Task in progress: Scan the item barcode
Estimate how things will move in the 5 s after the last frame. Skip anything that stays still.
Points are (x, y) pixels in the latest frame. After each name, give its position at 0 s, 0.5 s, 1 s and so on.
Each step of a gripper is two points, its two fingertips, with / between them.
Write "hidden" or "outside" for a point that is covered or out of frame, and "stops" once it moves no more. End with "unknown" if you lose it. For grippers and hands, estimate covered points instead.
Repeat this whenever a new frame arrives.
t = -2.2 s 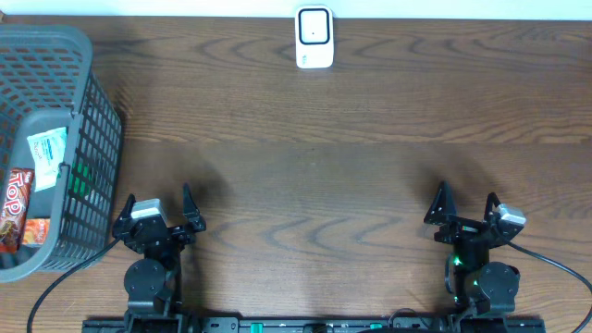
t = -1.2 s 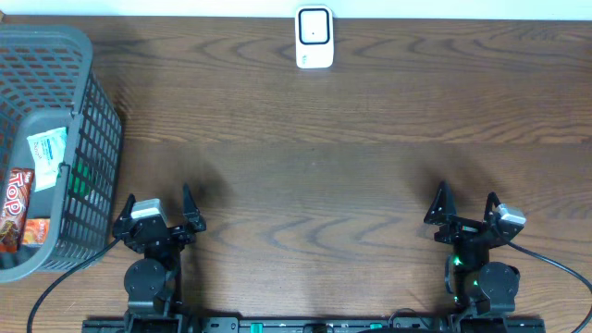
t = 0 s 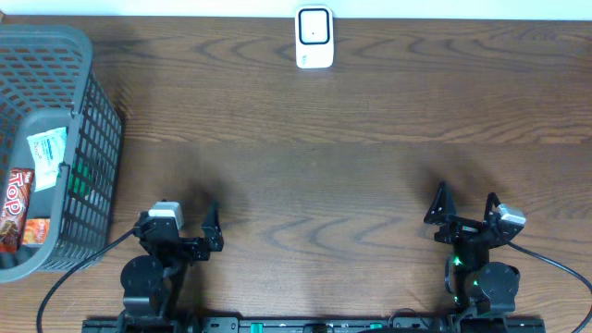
robot's left gripper: (169, 203)/(216, 204) (165, 199)/(214, 201) (200, 194)/(243, 207) (198, 179)/(240, 183) (190, 154)/(234, 151) (177, 147)/(223, 142) (98, 131)/(158, 111) outside/(4, 101) outside/(3, 118) (16, 194)/(33, 145) (40, 202)/(58, 158)

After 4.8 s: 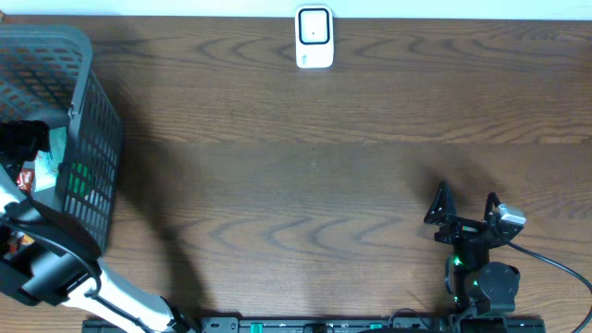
green-lidded white jar: (84, 183) (84, 183) (84, 183) (84, 187) (84, 187) (84, 187) (84, 187) (84, 187) (70, 178) (36, 154) (85, 115)
robot's left gripper: (31, 199)/(48, 154) (50, 204)/(68, 161) (64, 214)/(82, 173) (82, 216)/(101, 176) (82, 214)/(101, 175) (82, 212)/(99, 178) (78, 217)/(97, 181) (77, 214)/(96, 178) (80, 219)/(95, 192) (19, 180)/(31, 144) (82, 98)/(95, 60)

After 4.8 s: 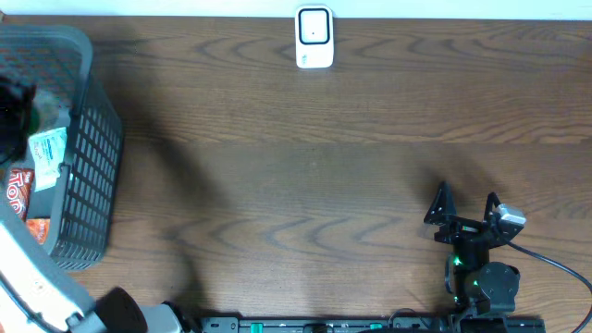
green-lidded white jar: (39, 112) (177, 120) (271, 138) (299, 158) (305, 164) stops
robot's left gripper: (31, 126)/(38, 85) (201, 104)/(228, 77) (260, 158)/(272, 129) (297, 181)/(305, 154) (296, 184)/(309, 148) (170, 97)/(202, 49) outside (25, 242)/(31, 192) (40, 251)/(51, 208) (44, 263)/(55, 224) (46, 252)/(51, 234)

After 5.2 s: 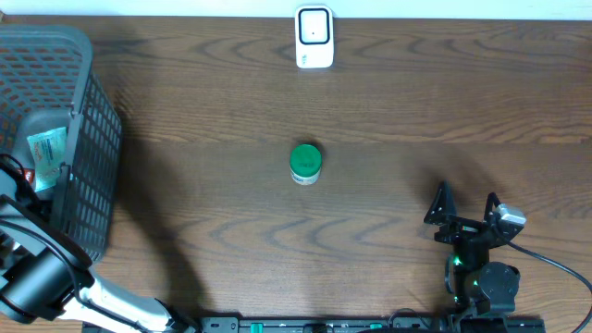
small orange packet: hidden hidden hidden (350, 140) (359, 163) stops
robot's left gripper: (49, 258)/(54, 240) outside (142, 55)/(155, 32) (327, 117)/(347, 107) (339, 166)/(364, 156) (299, 71)/(350, 57) (8, 104)/(47, 49) (10, 154)/(22, 106) (44, 184)/(48, 141) (64, 198)/(65, 156) (58, 187)/(57, 146)

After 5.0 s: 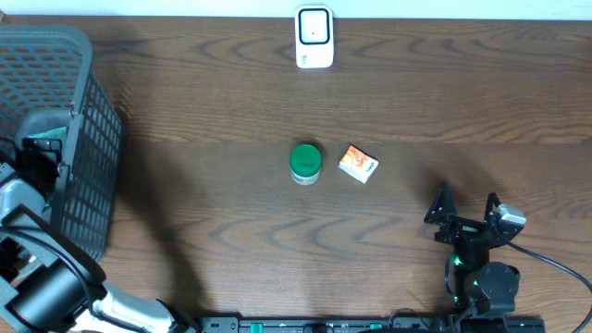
light teal wipes pack: (49, 158) (62, 145) (80, 146) (9, 126) (133, 127) (256, 129) (282, 128) stops
robot's left gripper: (57, 186)/(56, 145) (63, 160)/(63, 154) (77, 170)/(77, 169) outside (28, 67)/(29, 66) (225, 106)/(226, 105) (236, 124)/(237, 124) (228, 114)/(250, 99) (226, 118)/(260, 103) (242, 102)/(281, 104) (252, 120)/(290, 127)

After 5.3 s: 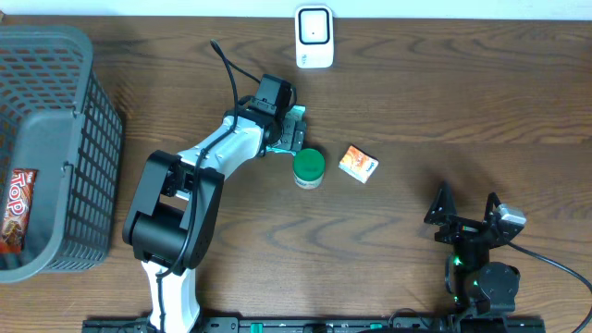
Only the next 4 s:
light teal wipes pack: (285, 130) (278, 138) (268, 150) (261, 172) (260, 177) stops
robot's left gripper: (259, 130)/(297, 137) (265, 144)/(282, 147) (243, 160)/(262, 162) (239, 180)/(280, 176) (136, 71)/(191, 53) outside outside outside/(43, 184) (15, 208)/(60, 194)

